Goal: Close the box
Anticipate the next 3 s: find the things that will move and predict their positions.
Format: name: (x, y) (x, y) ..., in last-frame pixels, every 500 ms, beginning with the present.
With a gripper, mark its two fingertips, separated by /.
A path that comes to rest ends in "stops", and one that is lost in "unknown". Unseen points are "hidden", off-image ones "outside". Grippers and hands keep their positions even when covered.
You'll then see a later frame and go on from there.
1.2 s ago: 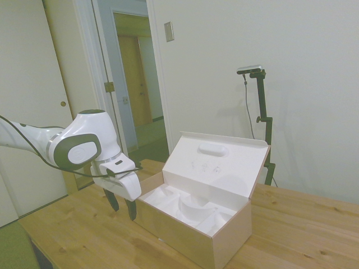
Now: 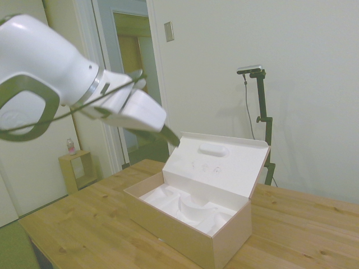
gripper: (177, 142)/(155, 138) (183, 93)/(166, 95) (196, 93)/(181, 93) (216, 112)/(201, 110) (231, 142)/(216, 139) (222, 144)/(207, 139) (201, 156)/(186, 149)

